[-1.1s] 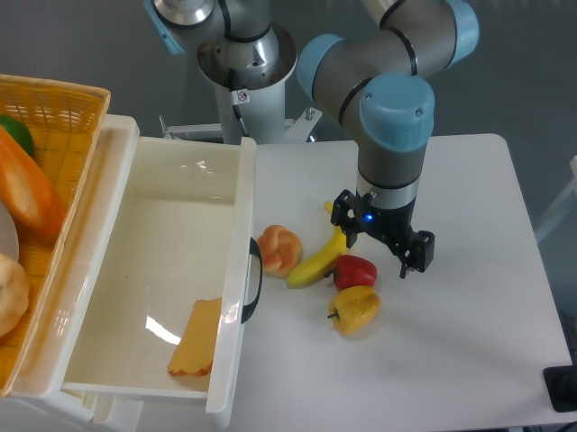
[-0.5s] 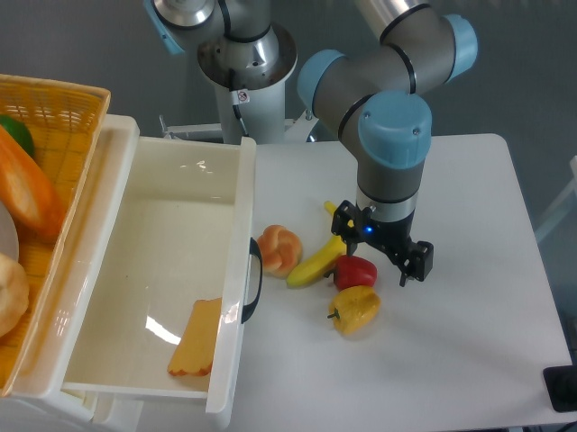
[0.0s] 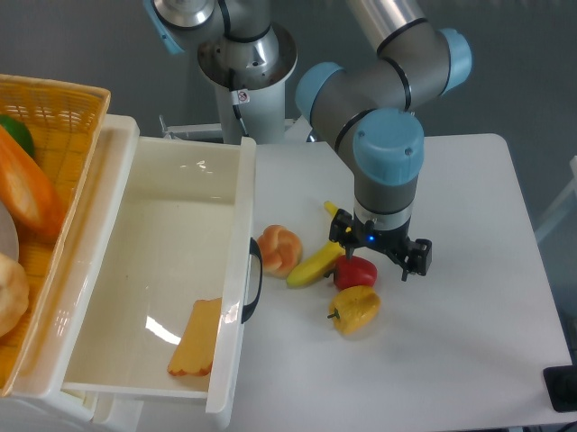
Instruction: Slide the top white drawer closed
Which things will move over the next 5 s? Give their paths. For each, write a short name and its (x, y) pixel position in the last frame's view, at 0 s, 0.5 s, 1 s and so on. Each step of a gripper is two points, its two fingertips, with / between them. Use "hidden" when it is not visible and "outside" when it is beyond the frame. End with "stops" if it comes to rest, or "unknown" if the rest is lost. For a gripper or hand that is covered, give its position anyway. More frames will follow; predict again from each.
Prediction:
top white drawer with black handle: (166, 274) (166, 274) (166, 274) (166, 274) (166, 274) (166, 274) (164, 274) (158, 274) (149, 273) (139, 272) (130, 271)
slice of toast: (199, 338) (199, 338) (199, 338) (199, 338) (199, 338) (199, 338) (197, 338) (187, 340) (166, 343) (146, 341) (134, 337)
gripper: (404, 273)/(353, 253) (382, 285)/(331, 269) (361, 295)/(310, 281) (345, 304)/(293, 293) (334, 307)/(282, 298) (331, 308)/(279, 299) (329, 306)/(277, 297) (323, 306)/(270, 296) (307, 308)/(255, 296) (288, 309)/(236, 295) (273, 310)/(221, 294)

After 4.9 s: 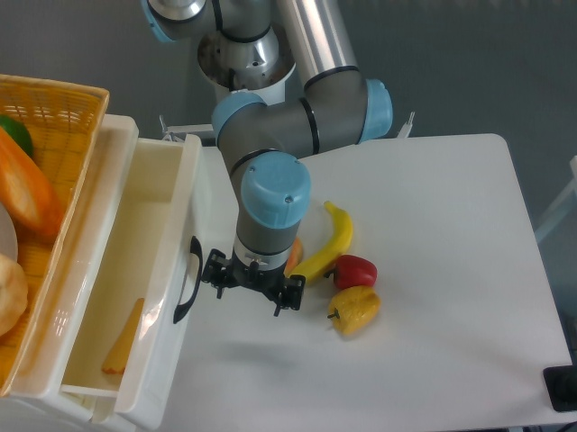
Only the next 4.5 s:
top white drawer with black handle: (131, 271) (125, 270) (119, 269) (114, 267) (111, 267) (108, 266) (107, 266) (111, 266) (129, 270) (146, 274)
slice of toast: (134, 337) hidden hidden hidden hidden hidden hidden hidden hidden (157, 343)
gripper: (274, 310)/(222, 294) (259, 309)/(207, 292) (247, 310)/(195, 291) (238, 311)/(188, 290) (233, 311)/(182, 290) (228, 311)/(178, 289) (238, 311)/(188, 289) (326, 300)/(273, 278) (398, 269)/(349, 240) (464, 214)/(415, 187)

